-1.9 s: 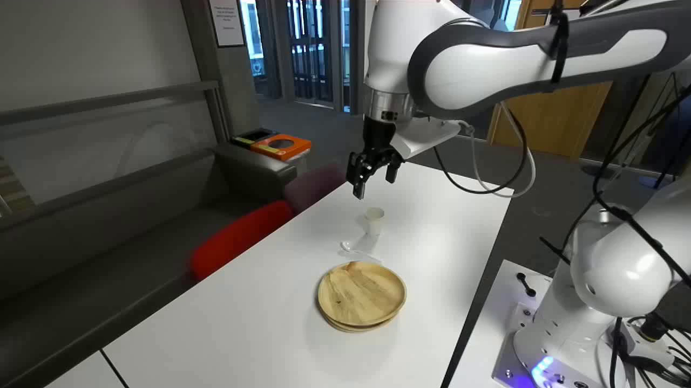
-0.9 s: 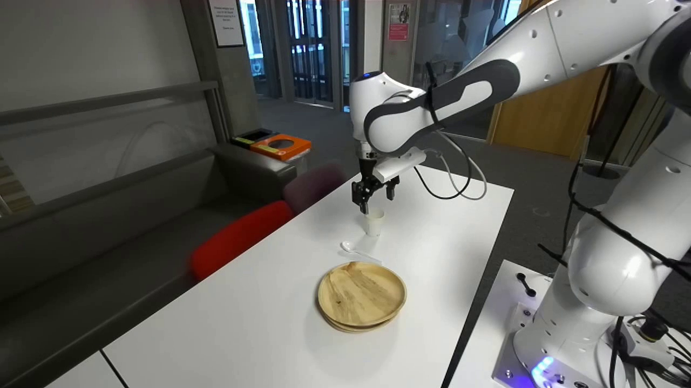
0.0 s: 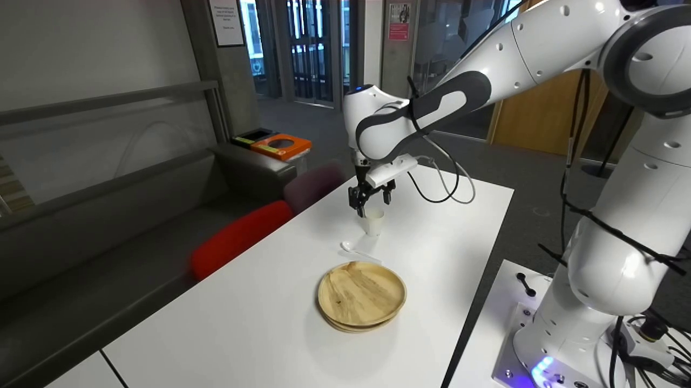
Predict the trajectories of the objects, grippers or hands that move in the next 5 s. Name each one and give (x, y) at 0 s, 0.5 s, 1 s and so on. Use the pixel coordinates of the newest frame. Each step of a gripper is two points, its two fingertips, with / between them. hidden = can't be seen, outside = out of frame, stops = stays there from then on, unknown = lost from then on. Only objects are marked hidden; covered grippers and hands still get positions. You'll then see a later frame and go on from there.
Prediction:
dark-grained wooden plate: (362, 293) (362, 293) (362, 293) (362, 292) (364, 288) (366, 286) (364, 286) (360, 287) (352, 279) (343, 263) (328, 263)
gripper: (386, 203)/(363, 216) (385, 221)/(369, 238) (386, 248)/(376, 266) (384, 251)/(379, 266) (382, 252)/(378, 263) (381, 257)/(380, 258) (380, 255)/(379, 257) (376, 251)/(376, 253) (370, 239)/(370, 241) (359, 220)/(358, 221) (354, 208)/(352, 209)

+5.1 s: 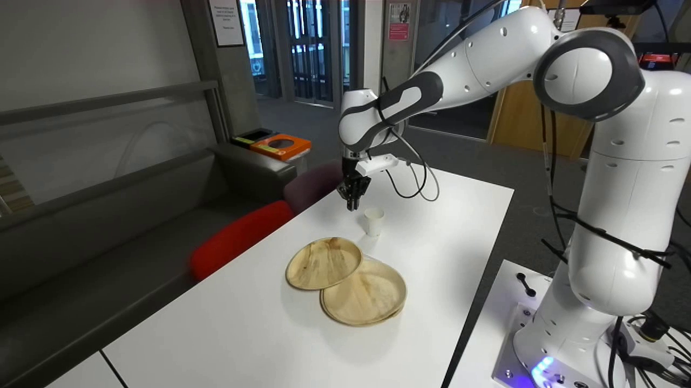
dark-grained wooden plate: (324, 263) (324, 263) (324, 263) (324, 263) (317, 263) (309, 264) (303, 265) (298, 267) (297, 267) (296, 265) (294, 261)
gripper: (355, 208)/(351, 210) (368, 232)/(352, 241) (373, 252)/(350, 262) (370, 254)/(347, 261) (357, 258)/(346, 260) (345, 255)/(342, 255) (337, 260)/(334, 260) (341, 262)/(324, 263) (346, 259)/(321, 258) (344, 259)/(323, 259) (333, 259)/(326, 258)

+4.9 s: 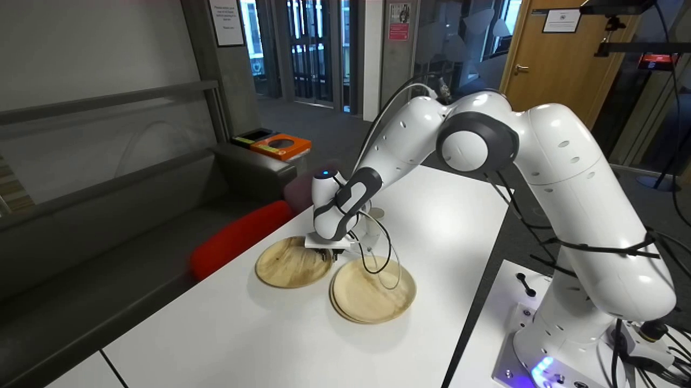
gripper: (335, 259)/(326, 259) (323, 252)/(320, 252) (329, 254)/(315, 252) (337, 255)/(313, 254) (338, 258)/(315, 257) stops

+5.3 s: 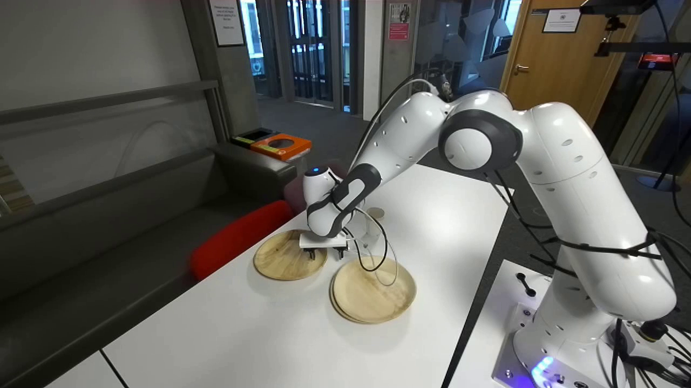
pale wooden plate: (375, 289) (375, 289) (375, 289) (375, 289) (379, 287) (394, 281) stops
pale wooden plate: (371, 291) (371, 291) (371, 291) (371, 291) (376, 289) (392, 284) stops
gripper: (340, 257)/(315, 258) (354, 258)/(329, 258) (370, 257)/(344, 253) (370, 260)/(347, 250) (373, 264)/(355, 255) (366, 262)/(361, 260) (370, 264)/(357, 257) (373, 265)/(355, 256) (368, 264)/(359, 259) (371, 264)/(354, 255) (365, 261)/(357, 257)

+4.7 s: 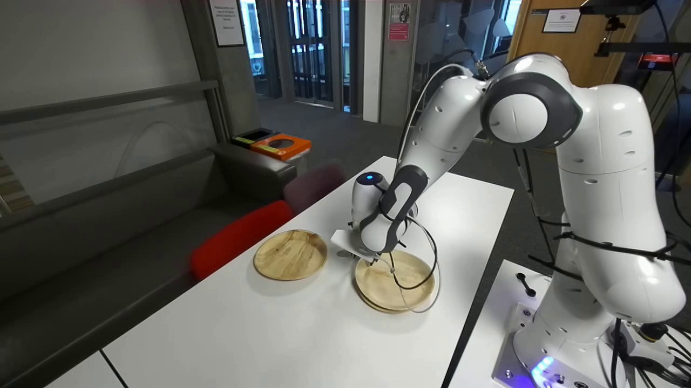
gripper: (369, 263)/(355, 256) (362, 259)/(359, 258) (360, 255)/(358, 254) (366, 256)/(364, 255) (373, 239)/(370, 238) (365, 216)/(362, 216) (370, 217)/(357, 214) (384, 244)/(361, 245) (386, 250)/(363, 253) (383, 251)/(366, 253) (377, 253)/(373, 254)

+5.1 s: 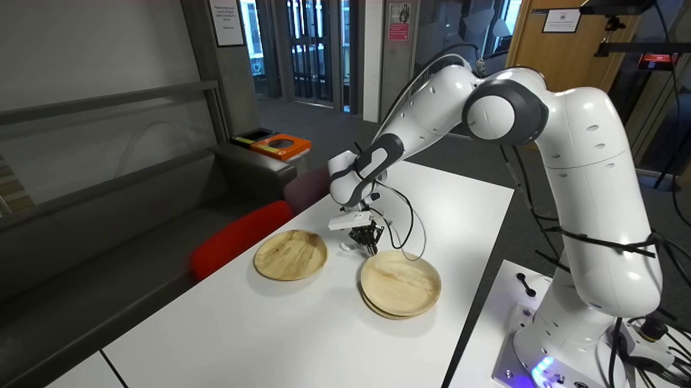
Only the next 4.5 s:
pale wooden plate: (401, 282) (401, 282) (401, 283) (408, 281) (409, 280) (416, 277) (429, 276) (420, 273) (401, 258) (379, 235)
pale wooden plate: (401, 288) (401, 288) (401, 288) (407, 285) (408, 285) (415, 286) (419, 283) stops
gripper: (376, 253)/(374, 254) (380, 254)/(370, 255) (383, 257)/(367, 259) (377, 260)/(374, 261) (376, 259)/(374, 259) (380, 257)/(378, 257) (395, 260)/(394, 261) (389, 254)/(387, 255) (373, 231)/(371, 232) (363, 204)/(361, 204)

